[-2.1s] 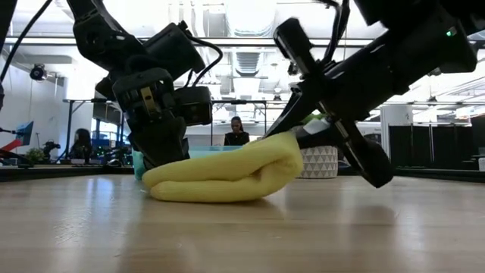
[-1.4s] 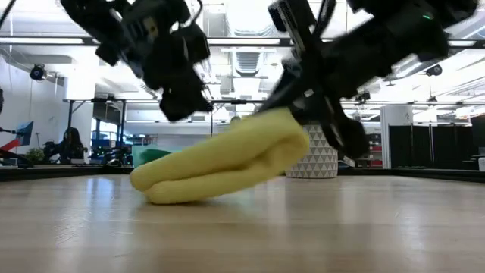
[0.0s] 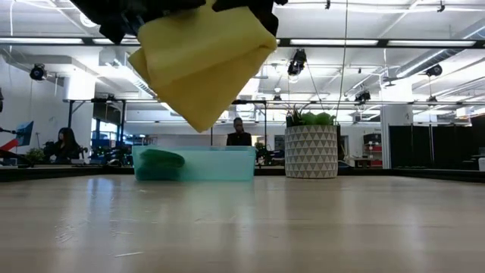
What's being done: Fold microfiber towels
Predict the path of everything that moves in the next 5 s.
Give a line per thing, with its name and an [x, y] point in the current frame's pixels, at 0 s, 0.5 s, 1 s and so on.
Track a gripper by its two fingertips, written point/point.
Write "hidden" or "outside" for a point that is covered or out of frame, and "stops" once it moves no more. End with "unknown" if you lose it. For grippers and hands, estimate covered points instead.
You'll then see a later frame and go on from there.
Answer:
yellow microfiber towel: [203, 58] [202, 39] [204, 27] [205, 10] [205, 0] [205, 0] [208, 8] [214, 20] [220, 33] [209, 82] [193, 121]
robot's left gripper: [220, 45]/[205, 6] [214, 38]/[210, 29] [214, 31]/[213, 30] outside outside outside outside outside [198, 19]/outside [191, 27]/[191, 7] [187, 34]/[189, 19]
robot's right gripper: [216, 13]/[216, 13] outside outside/[231, 1] outside outside outside outside outside outside [212, 64]/[212, 64] [179, 101]/[179, 101]

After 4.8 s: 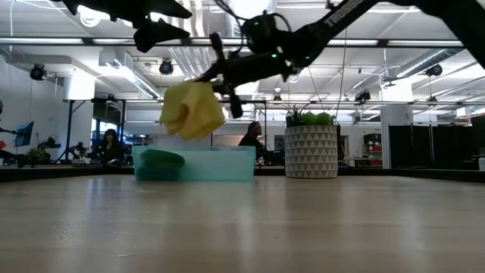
yellow microfiber towel: [192, 110] [194, 137] [198, 141] [180, 97] [174, 73] [173, 56] [172, 40] [184, 51] [199, 69] [216, 104] [220, 130]
robot's left gripper: [190, 34]/[192, 17] [180, 29]/[184, 15] [178, 34]/[181, 20] [165, 32]/[168, 19] [147, 24]/[140, 4] [166, 17]/outside [159, 6]/outside [167, 12]/[167, 11] [184, 41]/[184, 41] [217, 82]/[217, 82] [217, 119]/[217, 119]
robot's right gripper: [191, 85]/[191, 85] [191, 124]/[192, 124] [205, 135]/[205, 135] [171, 75]/[171, 75] [166, 10]/[166, 10] outside [168, 11]/[168, 11] [172, 17]/[172, 17] [208, 20]/[210, 32] [262, 8]/[268, 23] [297, 5]/[304, 21]

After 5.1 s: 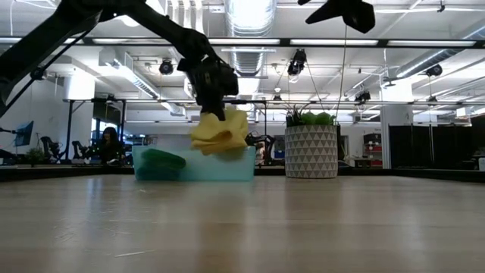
yellow microfiber towel: [221, 134] [222, 153] [225, 164] [228, 167] [229, 169] stops
robot's left gripper: [221, 121]/[221, 121] [227, 147]/[227, 147] [232, 158]/[232, 158] [234, 156]/[234, 152] [231, 147]/[231, 146] [220, 169]/[220, 169] [227, 99]/[227, 99] [206, 52]/[206, 52] [178, 5]/[178, 5] outside [209, 5]/[209, 4]
robot's right gripper: [299, 6]/[305, 22] [299, 7]/[305, 22] [299, 6]/[305, 21] [298, 6]/[305, 21] outside/[300, 15] outside/[297, 4] outside/[298, 13] outside/[294, 6] outside outside outside

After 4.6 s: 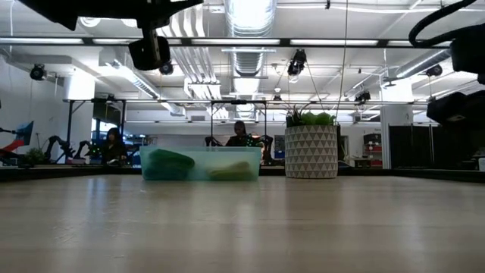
lime green microfiber towel: hidden hidden [483, 167] [280, 135] [249, 130] [243, 126] [248, 121] [248, 106] [246, 82] [263, 131] [284, 199]
robot's left gripper: outside [211, 0]/outside outside outside outside [234, 23]/outside [216, 89]/[217, 70] [189, 109]/[189, 107] [176, 15]/[176, 15] outside [204, 107]/[204, 107]
robot's right gripper: outside outside [471, 137]/[471, 137] [296, 19]/[296, 19] outside [249, 4]/[249, 4] outside outside outside outside [443, 93]/[443, 93]

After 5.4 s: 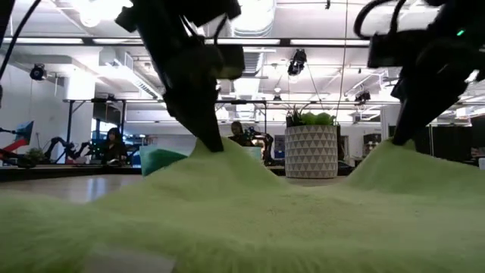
lime green microfiber towel: [269, 212] [279, 197] [280, 201] [280, 201] [280, 201] [280, 201] [280, 201] [280, 201] [280, 202] [280, 202] [274, 206]
robot's left gripper: [219, 151]/[219, 151] [220, 157]/[220, 157] [193, 151]/[199, 142] [38, 126]/outside [91, 126]/[54, 121] [98, 135]/[60, 135] [94, 132]/[53, 131] [94, 132]/[53, 129] [99, 124]/[58, 119] [83, 177]/[42, 180] [31, 243]/[16, 245]
robot's right gripper: [396, 145]/[396, 145] [372, 156]/[372, 156] [360, 92]/[359, 99] outside outside outside outside outside outside outside outside

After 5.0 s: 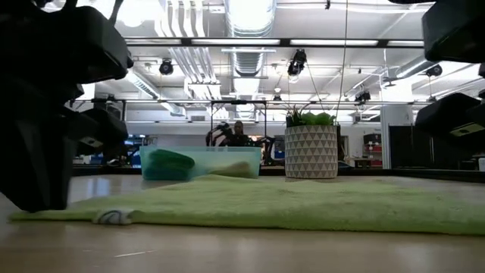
lime green microfiber towel: [274, 206] [273, 203] [272, 201] [272, 205] [270, 204] [269, 207] [262, 215] [265, 209] [263, 208] [264, 211] [269, 213]
robot's left gripper: [31, 243]/[16, 245] [33, 160]/[33, 160] [36, 167]/[2, 156] [80, 233]/outside [8, 256]/[7, 256] [57, 208]/outside outside [59, 197]/[58, 197] [44, 136]/[41, 134] [96, 183]/[42, 184] outside

